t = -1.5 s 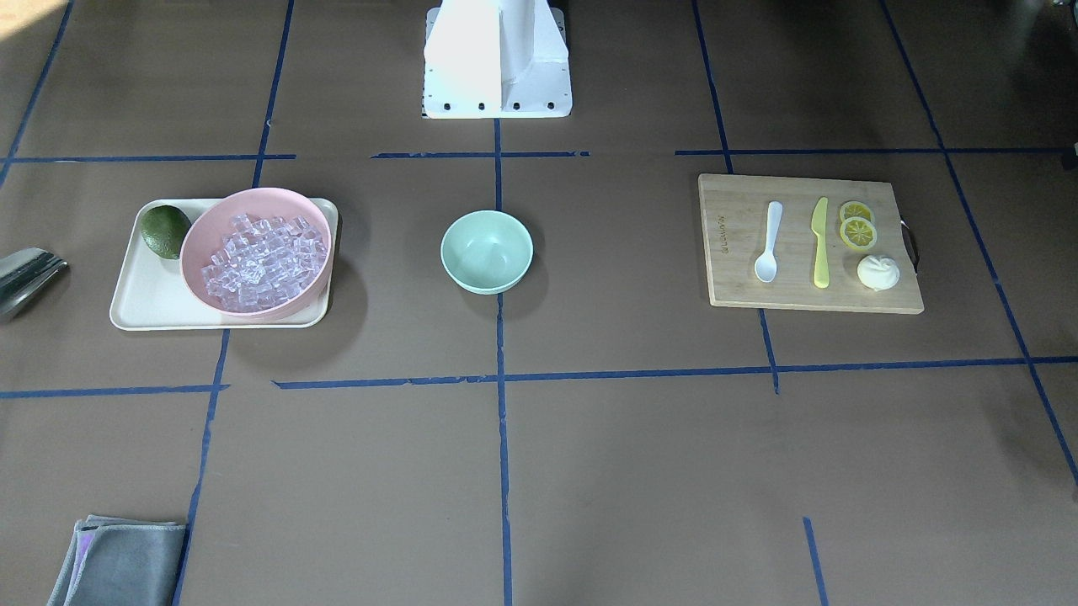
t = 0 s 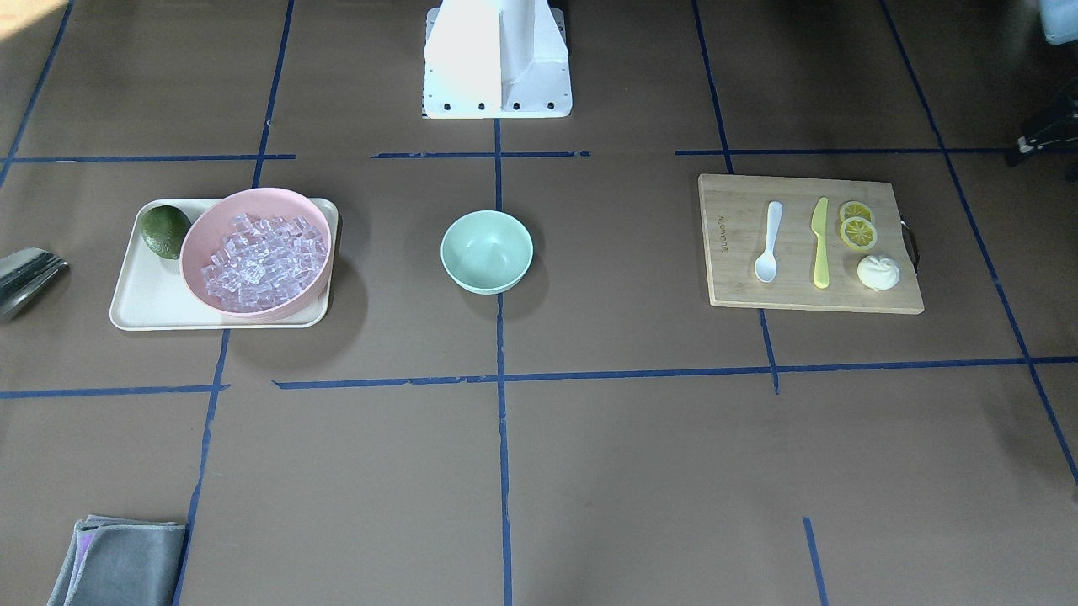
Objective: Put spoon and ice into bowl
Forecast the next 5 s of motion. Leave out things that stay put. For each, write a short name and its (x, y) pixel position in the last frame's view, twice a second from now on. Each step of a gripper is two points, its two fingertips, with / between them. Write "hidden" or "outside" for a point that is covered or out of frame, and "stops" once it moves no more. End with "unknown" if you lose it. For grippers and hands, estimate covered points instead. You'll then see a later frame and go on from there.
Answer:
white plastic spoon: (770, 244) (770, 244) (770, 244) (770, 244) (770, 244) (770, 243) (725, 244) (661, 247) (584, 244) (509, 241) (499, 240)
robot's left gripper: (1066, 175)/(1012, 161) (921, 213)/(868, 197) (814, 248)/(762, 231) (790, 257)/(744, 242) (773, 253)/(754, 247) (769, 252)/(761, 249) (761, 249)/(753, 247) (671, 252)/(663, 250) (550, 259)/(542, 258) (504, 245)/(495, 244) (504, 242)/(486, 241)

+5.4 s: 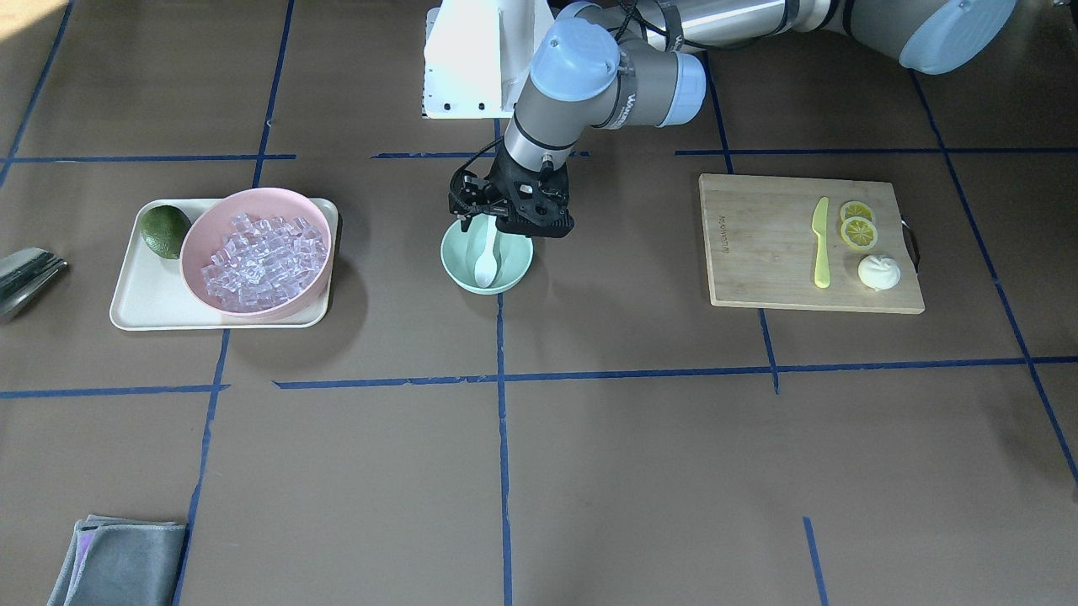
clear ice cube: (256, 266) (256, 266) (256, 266) (256, 266) (256, 266) (256, 266) (256, 266) (256, 266) (300, 246) (376, 227) (425, 250)
robot's left gripper: (520, 237)/(468, 232) (571, 220)/(514, 212) (692, 222)/(637, 214) (828, 212)/(773, 207) (887, 206)/(830, 200) (891, 205)/(834, 200) (890, 205)/(833, 200) (890, 205)/(832, 200) (890, 205)/(833, 199) (899, 202)/(841, 197) (900, 202)/(843, 197)
robot's right gripper: outside outside (127, 263)/(66, 268) (219, 280)/(169, 266) (265, 263)/(214, 243) (281, 268)/(233, 248) (275, 274)/(238, 259) (265, 276)/(242, 267) (290, 252)/(276, 248) (419, 212)/(405, 211) (494, 227)/(480, 225)

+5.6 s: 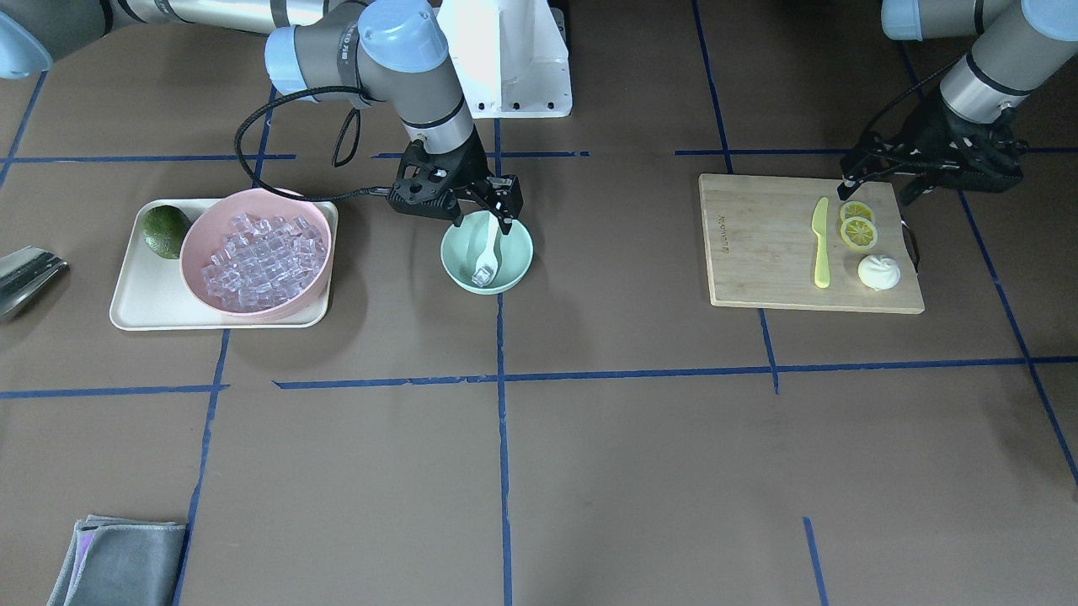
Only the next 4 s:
robot's left gripper: (900, 201)/(842, 197) (918, 202)/(859, 195) (1000, 206)/(938, 196) outside/(1054, 184) outside outside stops
robot's right gripper: (505, 230)/(466, 224) (417, 233)/(362, 223) (237, 227)/(176, 223) (74, 234)/(4, 238) outside outside outside outside outside

